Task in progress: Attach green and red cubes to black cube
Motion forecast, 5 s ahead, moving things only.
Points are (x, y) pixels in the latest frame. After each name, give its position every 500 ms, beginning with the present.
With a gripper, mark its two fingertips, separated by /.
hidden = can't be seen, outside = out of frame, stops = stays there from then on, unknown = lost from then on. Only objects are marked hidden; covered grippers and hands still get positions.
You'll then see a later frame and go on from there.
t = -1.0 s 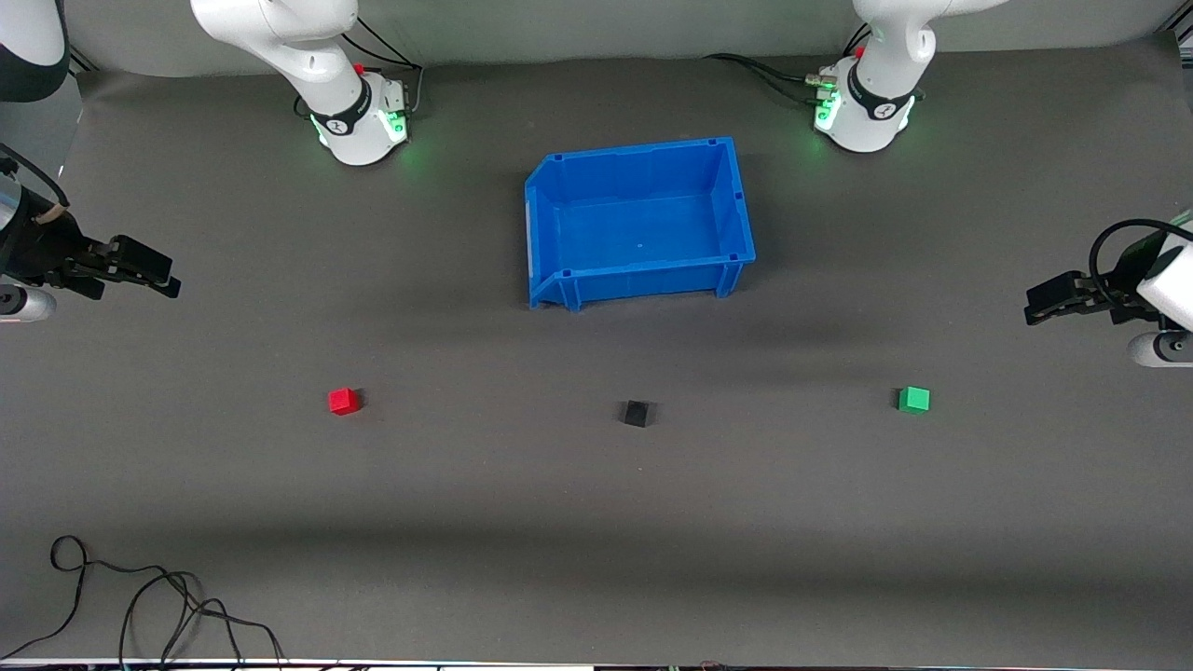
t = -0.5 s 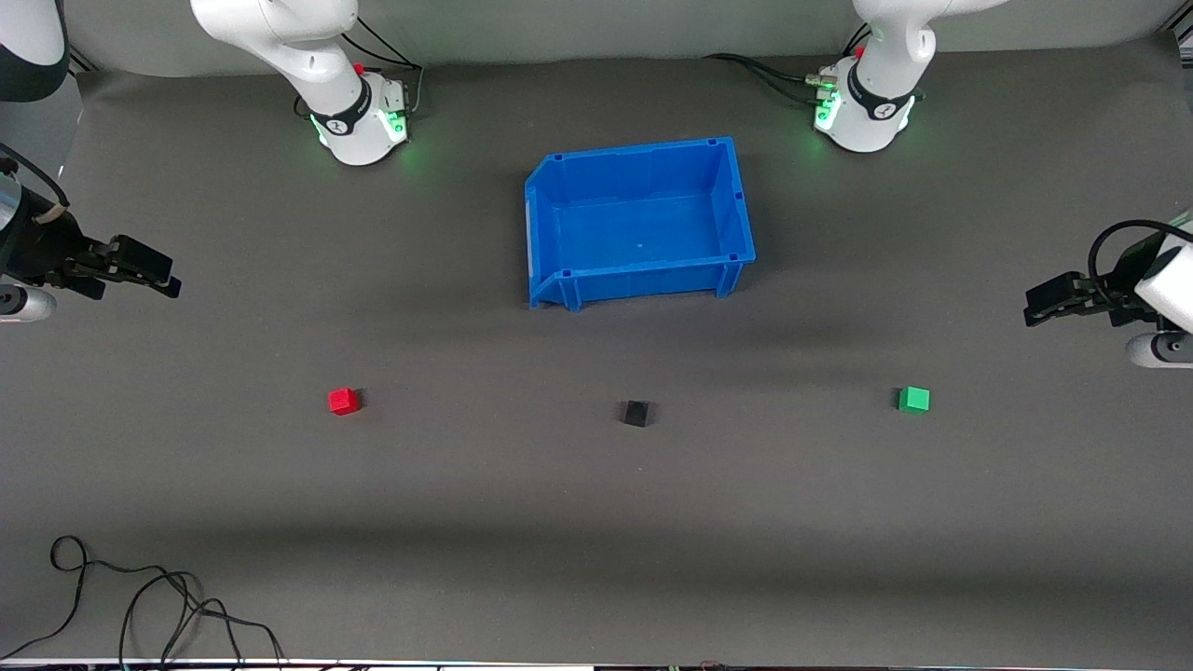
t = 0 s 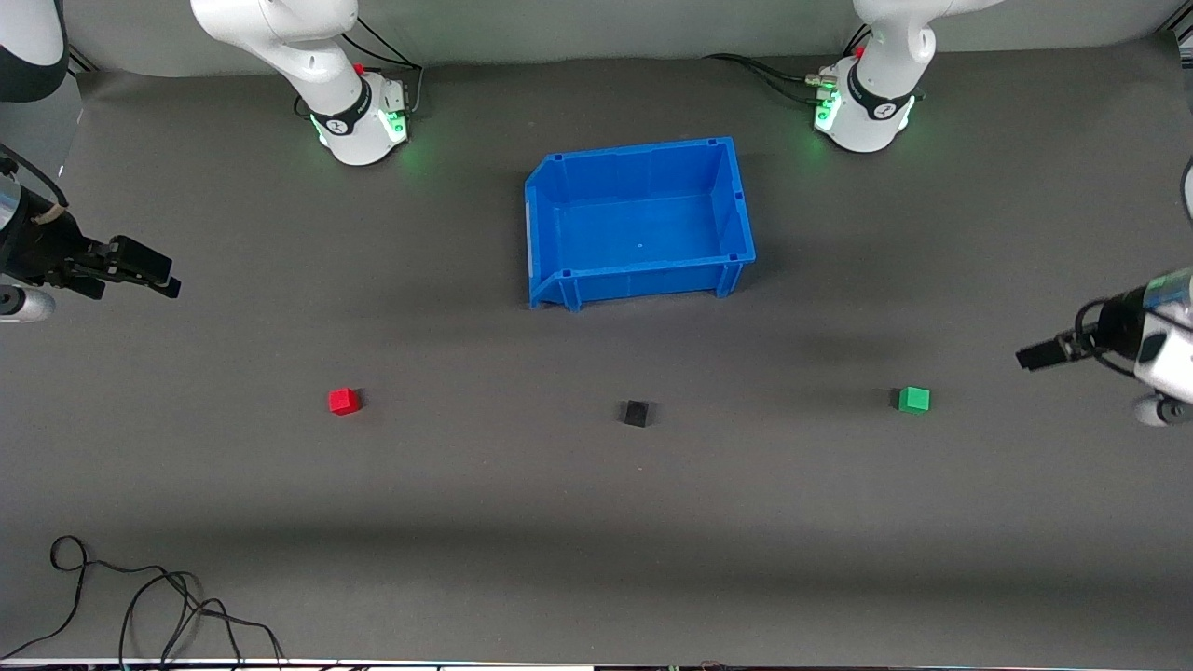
red cube: (343, 401) (343, 401) (343, 401) (343, 401) (343, 401) (343, 401) (345, 406) (358, 415) (397, 421) (489, 412) (560, 400)
green cube: (913, 399) (913, 399) (913, 399) (913, 399) (913, 399) (913, 398) (913, 397) (915, 416) (898, 431) (797, 430) (721, 420)
robot's left gripper: (1021, 359)/(1086, 339) (1008, 405)/(1043, 363) (974, 416)/(984, 366) (935, 413)/(943, 367) (928, 420)/(932, 375) (919, 417)/(923, 381) (916, 409)/(918, 390) (923, 432)/(924, 411) (905, 446)/(904, 423) (806, 442)/(804, 421) (725, 434)/(723, 414)
robot's right gripper: (106, 292)/(175, 291) (141, 289)/(177, 334) (215, 315)/(224, 375) (266, 357)/(261, 412) (320, 379)/(317, 427) (339, 387)/(337, 433) (341, 396)/(341, 430) (342, 406)/(343, 425) (394, 415)/(395, 436) (486, 404)/(487, 426) (563, 394)/(563, 414)

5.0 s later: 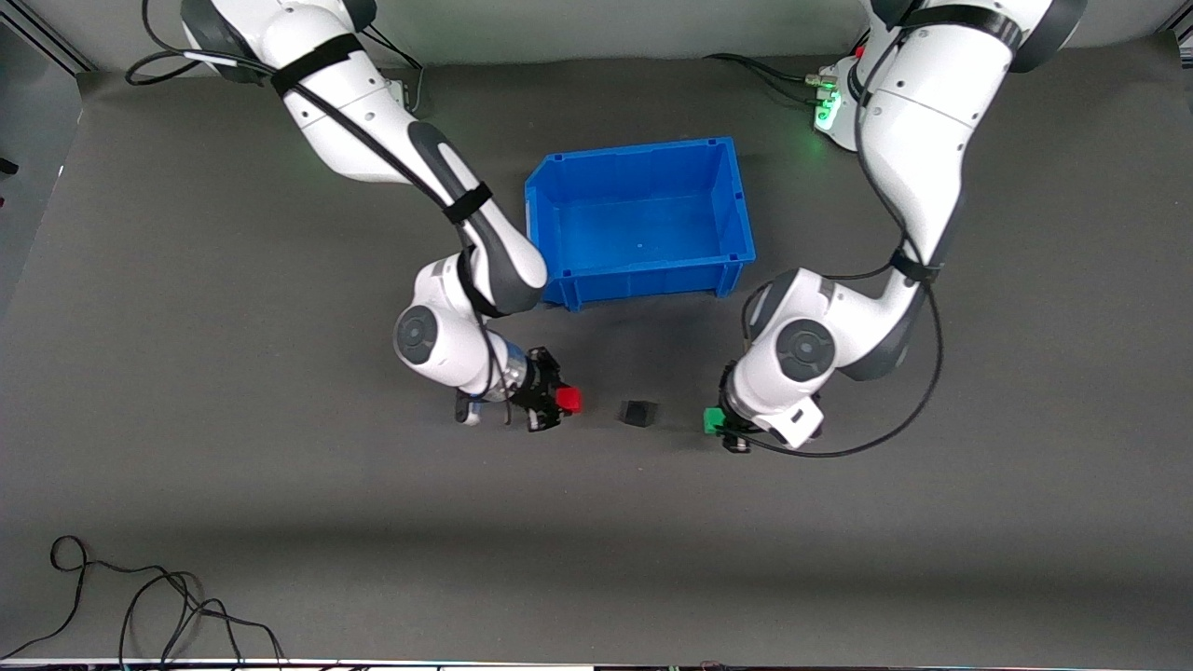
red cube: (567, 399) (589, 399) (604, 403) (612, 404) stops
green cube: (714, 419) (675, 416) (669, 412) stops
robot's left gripper: (720, 433)/(719, 413) (681, 428)/(680, 409) (675, 425)/(674, 406) (668, 423)/(667, 404) (665, 424)/(664, 405) (669, 433)/(667, 404) (742, 462)/(743, 408) (873, 442)/(899, 392) (992, 396)/(1049, 376) (1015, 350)/(1087, 347) (1034, 310)/(1112, 308)
robot's right gripper: (567, 392)/(567, 413) (589, 393)/(587, 413) (605, 395)/(601, 415) (613, 397)/(609, 417) (618, 395)/(615, 415) (618, 393)/(615, 418) (596, 399)/(597, 446) (513, 401)/(535, 449) (319, 387)/(367, 424) (151, 356)/(217, 371) (73, 322)/(148, 321)

